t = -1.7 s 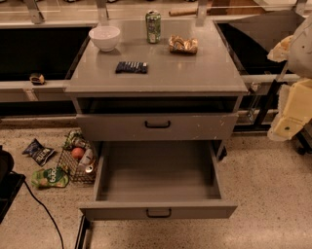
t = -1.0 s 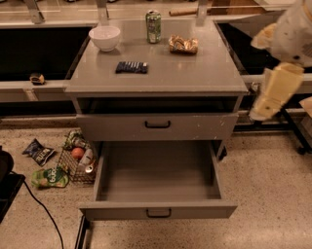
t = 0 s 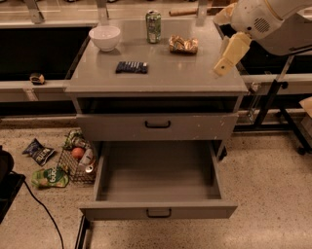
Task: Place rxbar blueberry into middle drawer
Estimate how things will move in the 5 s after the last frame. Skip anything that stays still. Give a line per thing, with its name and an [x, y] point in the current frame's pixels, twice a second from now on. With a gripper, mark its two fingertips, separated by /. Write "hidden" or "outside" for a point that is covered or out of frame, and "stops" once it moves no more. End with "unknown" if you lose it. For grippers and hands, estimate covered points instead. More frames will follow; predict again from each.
robot gripper with yellow fingers: [214, 74]/[214, 20] [203, 76]/[211, 25] [184, 71]/[199, 25] [167, 64]/[186, 24] [159, 62]/[178, 24] [153, 62]/[173, 25] [138, 61]/[161, 29] [123, 62]/[149, 33] [116, 68]/[141, 40] [111, 72]/[136, 45] [109, 73]/[135, 47]

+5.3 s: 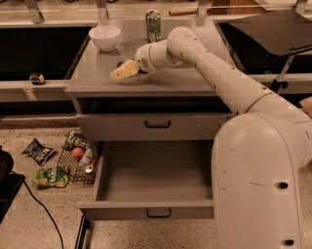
dark blue snack bar: [132, 68] [132, 68] [132, 68] [131, 68] [131, 67] [133, 60] [133, 52] [132, 51] [130, 60] [133, 77] [131, 85]
robot gripper with yellow fingers: [111, 76]/[137, 51] [114, 79]/[139, 55] [117, 77]/[139, 56] [122, 71]/[136, 58] [126, 67]/[134, 59] [128, 60]/[136, 52] [128, 53]/[136, 45] [126, 53]/[133, 42] [124, 62]/[129, 50] [125, 80]/[130, 67] [123, 87]/[128, 74]

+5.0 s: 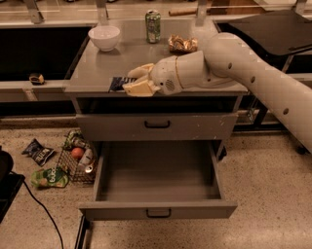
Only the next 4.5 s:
dark blue snack bar: [131, 85] [135, 103] [137, 131] [138, 152] [140, 160] [142, 167] [146, 175] [148, 176] [149, 177] [149, 183]
robot gripper with yellow fingers: [123, 87]/[128, 74] [127, 106]/[132, 93] [130, 133]/[136, 121] [132, 153]/[138, 142] [133, 161]/[140, 150] [136, 169]/[143, 159] [140, 176]/[148, 167] [143, 177]/[151, 169] [145, 177]/[153, 170] [142, 180]/[153, 171]

